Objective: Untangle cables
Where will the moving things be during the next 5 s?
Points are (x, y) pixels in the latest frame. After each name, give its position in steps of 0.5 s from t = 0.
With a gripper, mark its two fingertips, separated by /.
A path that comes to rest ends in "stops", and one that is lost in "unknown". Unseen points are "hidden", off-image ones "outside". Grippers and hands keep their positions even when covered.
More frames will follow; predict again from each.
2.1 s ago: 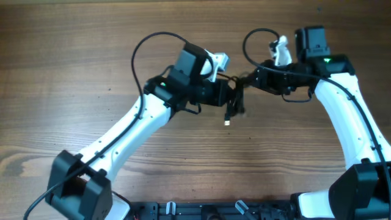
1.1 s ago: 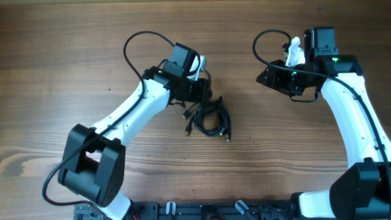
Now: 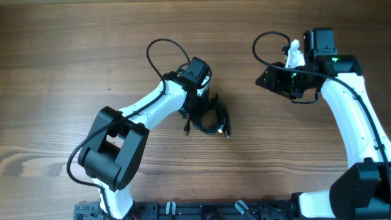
tangled black cable bundle: (208, 116) (209, 116) (214, 118) (221, 111) (227, 84) (229, 81) (233, 83) (236, 85) (236, 75) (237, 57) (231, 51)
robot's left gripper: (192, 108)/(200, 111) (196, 110)/(200, 112) (200, 114)/(204, 115) (206, 116)/(206, 116) (215, 82)/(215, 83) (215, 81)/(215, 81) (224, 80)/(224, 80) (227, 78)/(227, 78) (238, 62)/(238, 62) (237, 47)/(237, 47) (229, 42)/(229, 42)
robot's right gripper: (257, 82)/(270, 88) (257, 83)/(270, 88) (257, 83)/(270, 89) (257, 82)/(270, 88) (236, 72)/(244, 75) (237, 62)/(244, 64) (225, 70)/(232, 73) (230, 74)/(238, 78) (230, 72)/(238, 75) (240, 45)/(245, 50) (238, 40)/(241, 45)

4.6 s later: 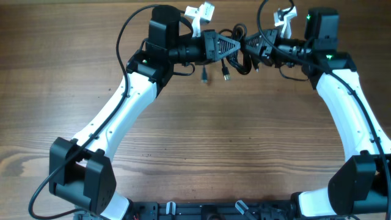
tangled black cable bundle: (237, 53) (230, 50) (230, 51) (235, 56) (240, 68) (211, 78) (203, 86) (227, 88) (239, 87) (239, 91) (233, 83)
robot's left gripper: (239, 46)/(239, 46) (225, 41)/(225, 41) (225, 43)/(225, 43) (238, 44)/(238, 44) (218, 67)/(218, 67) (209, 71)/(209, 71) (179, 86)/(179, 86) (223, 87)/(223, 87) (231, 77)/(231, 77) (236, 78)/(236, 78) (229, 66)/(229, 66)
robot's right gripper: (239, 42)/(243, 47) (238, 39)/(241, 45) (227, 40)/(229, 46) (223, 37)/(223, 37) (242, 56)/(243, 56) (270, 54)/(270, 55) (298, 76)/(298, 76) (262, 73)/(271, 76) (240, 63)/(252, 62) (228, 54)/(238, 52) (227, 68)/(237, 67)

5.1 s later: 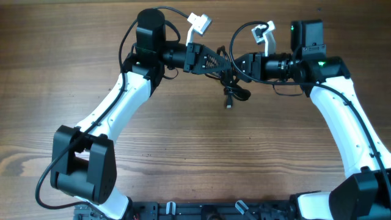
tangled black cable bundle: (231, 81) (238, 75) (311, 54) (263, 90) (230, 99) (227, 95) (227, 95) (223, 92) (222, 90) (222, 58) (225, 54)
robot's left gripper: (230, 65)/(230, 65) (238, 58)/(238, 58) (228, 62)/(228, 62) (201, 77)/(201, 77) (183, 84)/(183, 84) (206, 89)/(206, 89) (207, 102)/(214, 100) (203, 98)/(206, 97) (204, 92)/(205, 92) (214, 78)/(214, 78) (219, 79)/(219, 78)
robot's right gripper: (226, 67)/(235, 66) (219, 47)/(224, 47) (313, 19)/(313, 19) (258, 77)/(258, 77) (240, 93)/(243, 94) (240, 78)/(257, 83) (239, 79)/(255, 84) (239, 79)/(255, 84) (236, 83)/(248, 86) (238, 71)/(251, 74) (221, 75)/(234, 76)

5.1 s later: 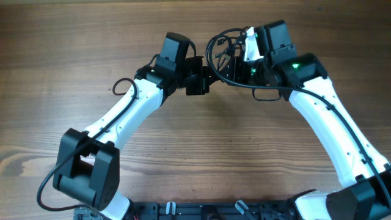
tangled black cable bundle: (226, 53) (222, 51) (223, 53) (227, 56) (232, 59) (238, 61) (239, 58) (239, 60) (241, 68) (206, 100) (206, 102)
robot's left gripper: (219, 77)/(219, 77) (217, 76)/(217, 76) (213, 71)/(213, 71) (201, 82)/(201, 82) (212, 68)/(212, 68) (230, 62)/(230, 62) (232, 59)/(232, 59) (234, 60)/(234, 60) (210, 62)/(210, 62) (182, 88)/(182, 87) (195, 83)/(195, 83)
robot's right gripper: (222, 74)/(231, 76) (220, 73)/(223, 74) (227, 75)/(229, 75) (303, 55)/(303, 55) (251, 66)/(263, 71) (238, 69)/(253, 73) (239, 64)/(252, 69) (243, 63)/(243, 63) (269, 69)/(269, 69) (316, 65)/(317, 65) (270, 72)/(281, 76)

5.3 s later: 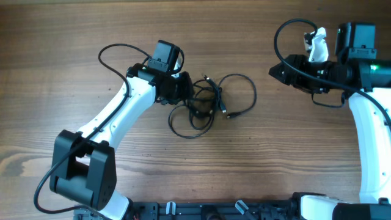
tangled black cable bundle: (205, 103) (200, 108) (195, 111) (194, 100) (193, 94) (193, 94) (194, 95) (205, 77) (213, 62) (217, 61) (220, 67)
robot's left gripper: (186, 95)/(194, 92) (194, 111)/(200, 110) (180, 115)/(188, 113) (186, 94)/(186, 94) (180, 91)/(192, 88) (193, 86)/(205, 84) (202, 91)/(209, 90) (213, 89)/(214, 89) (212, 54)/(212, 54) (217, 46)/(217, 45) (222, 44)/(222, 44)
robot's right gripper: (271, 72)/(283, 77) (271, 73)/(284, 79) (271, 72)/(285, 79) (271, 72)/(285, 78) (270, 72)/(285, 78) (270, 71)/(285, 78) (270, 71)/(285, 78) (270, 71)/(285, 78) (260, 61)/(270, 61) (222, 71)/(231, 66) (218, 65)/(219, 65)

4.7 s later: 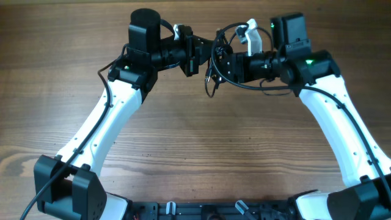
tangled black cable bundle: (220, 62) (220, 71) (230, 89) (237, 90) (242, 93) (241, 92) (236, 88) (223, 91) (209, 95) (206, 94) (204, 87)
robot's left gripper: (222, 46)/(222, 46) (218, 53)/(218, 53) (171, 85)/(171, 85) (208, 86)/(208, 86) (219, 96)/(222, 96) (217, 94)/(223, 95) (205, 89)/(212, 88) (180, 90)/(196, 82) (187, 93)/(201, 88) (179, 89)/(191, 85) (186, 86)/(187, 86)
robot's right gripper: (214, 69)/(224, 67) (222, 77)/(224, 78) (237, 94)/(239, 93) (243, 94)/(245, 93) (243, 95)/(245, 95) (243, 95)/(245, 95) (232, 89)/(234, 89) (213, 90)/(238, 95) (230, 83)/(256, 90) stops

